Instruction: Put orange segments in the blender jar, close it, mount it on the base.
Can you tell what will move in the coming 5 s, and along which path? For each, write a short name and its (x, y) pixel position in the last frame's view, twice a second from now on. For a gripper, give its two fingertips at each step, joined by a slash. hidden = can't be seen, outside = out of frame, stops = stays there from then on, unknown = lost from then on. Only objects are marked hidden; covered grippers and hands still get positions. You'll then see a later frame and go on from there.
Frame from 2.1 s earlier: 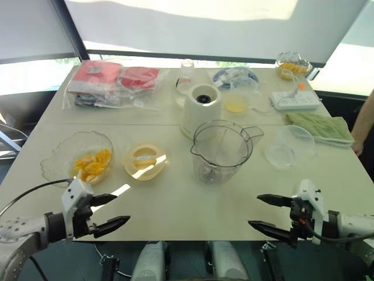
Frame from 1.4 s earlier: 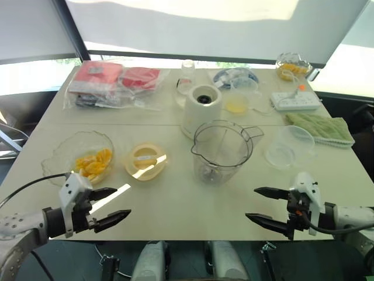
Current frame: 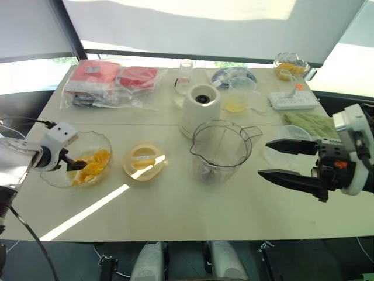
orange segment: (84, 162) (88, 159) (89, 158) (87, 155) (79, 145) (78, 156) (77, 157) (77, 157) (77, 157) (77, 157) (78, 147)
left gripper: (77, 161)/(87, 164) (79, 157)/(87, 164) (87, 155)/(93, 164) (87, 152)/(90, 155) (72, 130)/(76, 133) (75, 119)/(78, 122) (82, 133)/(86, 138) (89, 148)/(94, 155) (87, 150)/(89, 156) (86, 152)/(90, 159) (86, 147)/(92, 152)
right gripper: (265, 145)/(257, 172) (264, 144)/(255, 170) (266, 144)/(255, 170) (268, 144)/(257, 170) (270, 144)/(258, 168) (280, 138)/(268, 159) (276, 138)/(265, 159) (272, 138)/(262, 159) (273, 141)/(262, 162) (273, 142)/(262, 163) (276, 140)/(265, 162)

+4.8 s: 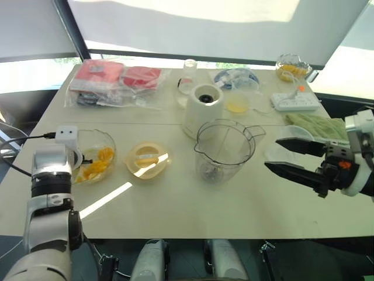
orange segment: (77, 157) (81, 125) (155, 110) (221, 131) (214, 171) (213, 173) (212, 174) (210, 174) stops
clear plastic measuring cup: (289, 146) (291, 147) (295, 148) (298, 149) (298, 149) (296, 149) (293, 147) (291, 146) stops
left gripper: (86, 157)/(93, 162) (87, 127)/(92, 132) (156, 109)/(160, 119) (228, 113)/(229, 132) (233, 116)/(230, 141) (198, 89)/(206, 114) (183, 111)/(194, 136) (177, 125)/(189, 151) (179, 126)/(190, 152) (178, 127)/(189, 154) (174, 132)/(186, 159)
right gripper: (275, 140)/(264, 163) (277, 140)/(267, 161) (286, 143)/(271, 162) (292, 147)/(273, 164) (305, 149)/(282, 163) (342, 157)/(312, 162) (350, 161)/(320, 163) (337, 158)/(311, 160) (328, 156)/(304, 157) (320, 151)/(302, 153) (312, 148)/(304, 150)

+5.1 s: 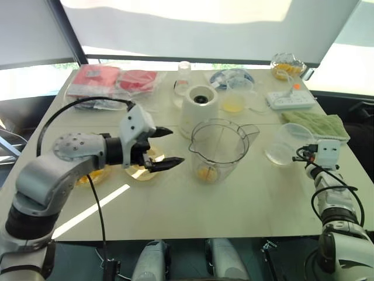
clear plastic measuring cup: (290, 144) (307, 79) (266, 77) (252, 90) (244, 102) (244, 101) (244, 100) (257, 85) (308, 97) (320, 118) (301, 131)
left gripper: (174, 132)/(185, 159) (165, 121)/(175, 149) (171, 124)/(179, 151) (172, 126)/(182, 153) (174, 129)/(185, 155) (176, 129)/(186, 156) (176, 129)/(186, 155) (176, 130)/(186, 156) (183, 130)/(192, 157) (187, 131)/(197, 158) (188, 131)/(200, 157)
right gripper: (311, 148)/(304, 150) (321, 94)/(314, 98) (295, 56)/(290, 64) (275, 63)/(272, 70) (259, 71)/(256, 77) (256, 63)/(255, 70) (255, 61)/(255, 68) (286, 64)/(283, 71) (331, 96)/(326, 101) (339, 125)/(333, 129) (316, 139)/(308, 143)

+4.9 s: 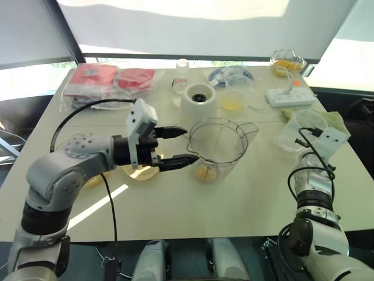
orange segment: (206, 173) (206, 173) (206, 173) (211, 174) stops
clear plastic measuring cup: (302, 131) (296, 132) (295, 131) (304, 136) (304, 137) (306, 140) (309, 140) (308, 138) (308, 138) (307, 138) (304, 140)
pale yellow blender lid: (141, 162) (141, 162) (141, 162) (148, 159) (149, 158) (152, 158) (167, 100) (224, 92) (235, 119) (236, 133) (237, 140)
clear blender jar: (216, 150) (216, 150) (216, 150) (224, 151) (225, 152) (227, 153) stops
left gripper: (188, 131)/(200, 157) (188, 131)/(199, 157) (171, 128)/(182, 153) (153, 134)/(157, 155) (154, 140)/(153, 157) (156, 151)/(156, 157) (171, 92)/(172, 102) (228, 81)/(227, 94) (241, 110)/(238, 121) (242, 124)/(240, 134) (244, 132)/(241, 142)
right gripper: (315, 139)/(310, 142) (319, 140)/(300, 147) (332, 148)/(304, 151) (366, 159)/(338, 166) (337, 176)/(306, 193) (307, 167)/(281, 183) (299, 168)/(275, 179) (293, 164)/(270, 174) (291, 165)/(267, 172) stops

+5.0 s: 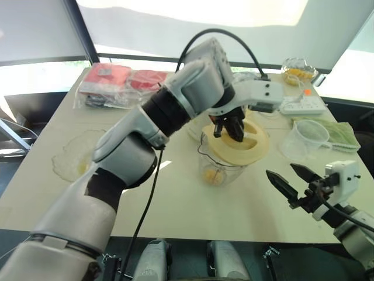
orange segment: (214, 175) (213, 175) (210, 175) (210, 175) (210, 175) (208, 175) (207, 176) (207, 176) (206, 177) (208, 178) (211, 179)
clear plastic measuring cup: (304, 140) (302, 140) (300, 138) (301, 138) (302, 138) (299, 137) (298, 137) (298, 137) (297, 137) (298, 139) (300, 141)
pale yellow blender lid: (237, 140) (232, 135) (217, 131) (224, 136) (229, 140) (222, 144) (219, 145) (219, 146) (217, 147) (221, 147) (224, 148)
clear blender jar: (227, 154) (226, 153) (221, 152) (222, 153) (223, 153) (219, 153) (218, 153) (218, 154) (217, 155) (219, 156) (221, 157)
left gripper: (244, 132)/(241, 142) (239, 127)/(237, 137) (224, 123)/(222, 132) (231, 127)/(230, 137) (236, 131)/(235, 140) (228, 135)/(227, 144) (225, 137)/(224, 146) (224, 137)/(223, 146) (222, 139)/(223, 148) (225, 139)/(226, 146) (227, 139)/(230, 145)
right gripper: (290, 163)/(266, 170) (287, 162)/(263, 169) (286, 161)/(263, 167) (285, 162)/(262, 168) (283, 162)/(261, 169) (283, 159)/(260, 165) (269, 152)/(249, 159) (254, 147)/(239, 154) (244, 142)/(239, 149) (247, 143)/(241, 150) (249, 144)/(244, 151)

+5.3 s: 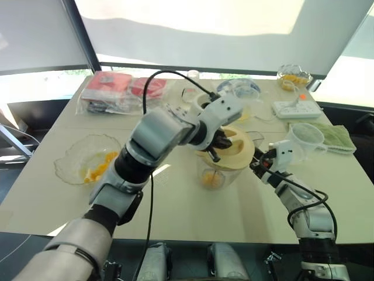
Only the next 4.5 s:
orange segment: (212, 179) (211, 175) (217, 172) (242, 124) (224, 95) (206, 83) (204, 85) (202, 87) (204, 89) (202, 92)
clear plastic measuring cup: (300, 143) (300, 139) (302, 136) (305, 135) (306, 135) (305, 135) (303, 135) stops
pale yellow blender lid: (226, 148) (228, 144) (233, 135) (266, 68) (244, 28) (221, 14) (217, 21) (216, 24) (218, 29) (213, 33)
clear blender jar: (223, 157) (224, 154) (229, 149) (259, 92) (237, 64) (215, 55) (212, 60) (211, 61) (213, 65) (209, 68)
left gripper: (228, 139)/(232, 145) (226, 123)/(236, 140) (198, 72)/(215, 90) (167, 118)/(180, 136) (157, 133)/(170, 150) (152, 133)/(166, 149) (149, 132)/(163, 148) (148, 133)/(162, 149) stops
right gripper: (250, 145)/(245, 152) (253, 146)/(248, 152) (258, 140)/(253, 145) (298, 80)/(292, 87) (272, 49)/(267, 55) (245, 38)/(241, 44) (243, 42)/(239, 48) (241, 45)/(237, 51) (242, 50)/(238, 55) (240, 53)/(236, 58)

